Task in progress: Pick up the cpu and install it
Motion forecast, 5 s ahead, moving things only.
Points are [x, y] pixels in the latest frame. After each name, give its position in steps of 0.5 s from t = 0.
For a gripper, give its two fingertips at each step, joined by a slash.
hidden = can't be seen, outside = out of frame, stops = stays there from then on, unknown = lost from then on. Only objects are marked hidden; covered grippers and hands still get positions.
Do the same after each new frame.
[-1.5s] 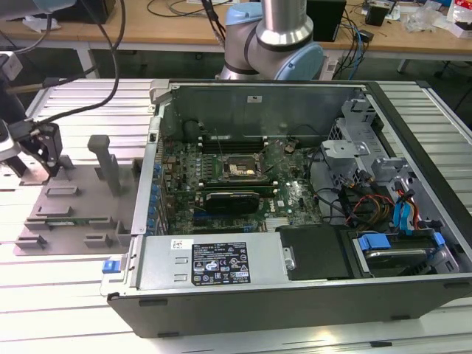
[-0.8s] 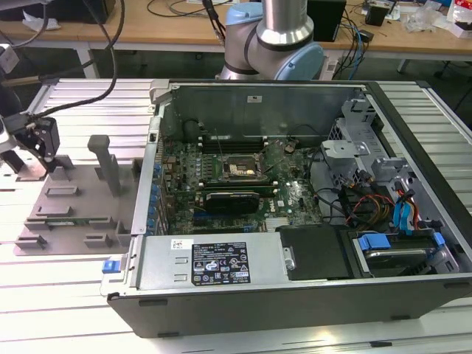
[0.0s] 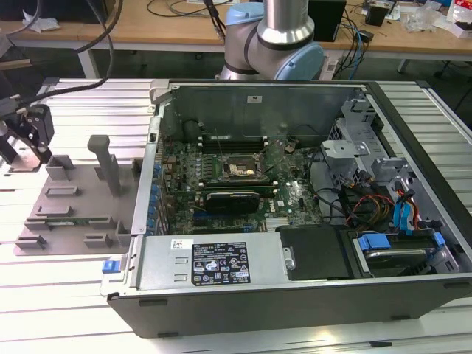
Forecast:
square silver CPU: [25, 161] [20, 153] [14, 144] [9, 136] [5, 130] [1, 124] [0, 117] [0, 111] [0, 108] hidden hidden
gripper: [49, 162]/[21, 163] [45, 156]/[16, 157] [41, 150]/[12, 152] [35, 140]/[4, 141] [30, 132]/outside [27, 128]/outside [24, 123]/outside [20, 118]/outside [16, 112]/outside [11, 103]/outside [11, 103]/outside

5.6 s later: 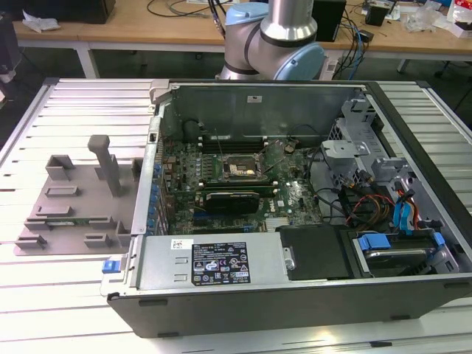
square silver CPU: [0, 97] [3, 97] [7, 97] [19, 97] [35, 97] [47, 97] [59, 97] [67, 97] [82, 97] [98, 96] [119, 96]
gripper: [20, 103]/outside [28, 103]/outside [37, 103]/[3, 103] [51, 102]/[17, 103] [65, 102]/[32, 103] [77, 102]/[43, 103] [85, 102]/[52, 103] [93, 102]/[60, 103] [109, 102]/[76, 103] [122, 102]/[89, 102] [140, 101]/[108, 102]

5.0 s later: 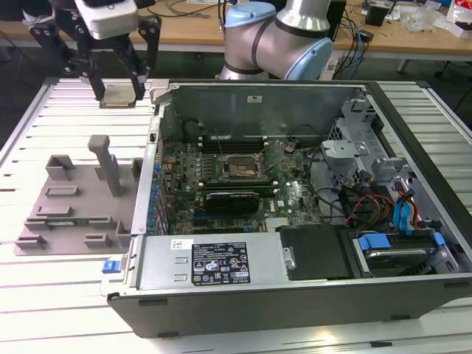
square silver CPU: [119, 96] [132, 96] [145, 96] [159, 95] [172, 95] [192, 95] [213, 95] [230, 95] [244, 95] [250, 96] [250, 98]
gripper: [140, 101]/[108, 102] [154, 101]/[122, 102] [168, 101]/[136, 102] [185, 101]/[153, 102] [194, 101]/[162, 102] [208, 100]/[177, 101] [230, 100]/[198, 101] [247, 100]/[215, 101] [263, 100]/[232, 101] stops

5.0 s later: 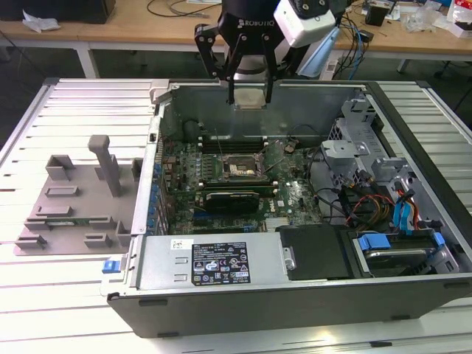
square silver CPU: [250, 98] [250, 102] [251, 105] [255, 109] [260, 112] [262, 117] [263, 123] [264, 129] [264, 133] [262, 135] [261, 136]
gripper: [264, 102]/[233, 103] [264, 106]/[234, 107] [265, 109]/[235, 110] [269, 112]/[239, 113] [274, 115]/[245, 116] [277, 119]/[248, 120] [280, 125]/[251, 126] [278, 131]/[250, 132] [276, 136]/[249, 137] stops

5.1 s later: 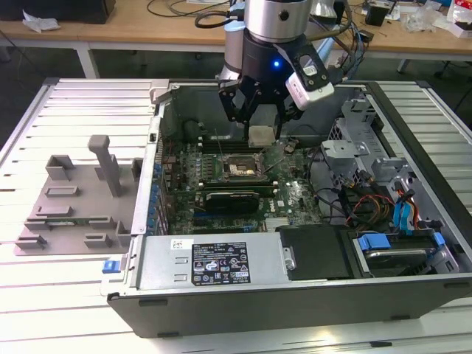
square silver CPU: [261, 136] [261, 137] [260, 139] [257, 141] [252, 142] [249, 143] [246, 144] [244, 147] stops
gripper: [274, 138]/[248, 139] [273, 138]/[247, 139] [273, 140]/[247, 141] [270, 142]/[245, 143] [263, 143]/[239, 144] [261, 143]/[238, 143] [256, 145]/[233, 146] [256, 149]/[233, 150] stops

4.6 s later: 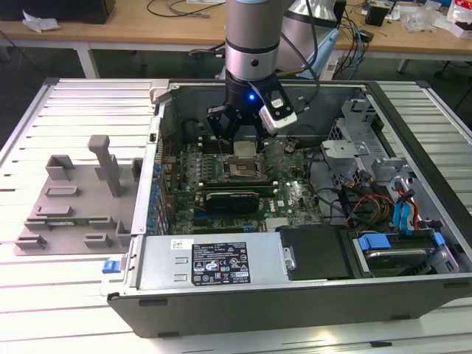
gripper: [256, 151]/[234, 152] [256, 151]/[234, 152] [256, 152]/[234, 152] [256, 154]/[234, 151] [257, 155]/[235, 151] [256, 157]/[235, 151] [256, 158]/[236, 150] [256, 159]/[237, 150] [255, 161]/[238, 150] stops

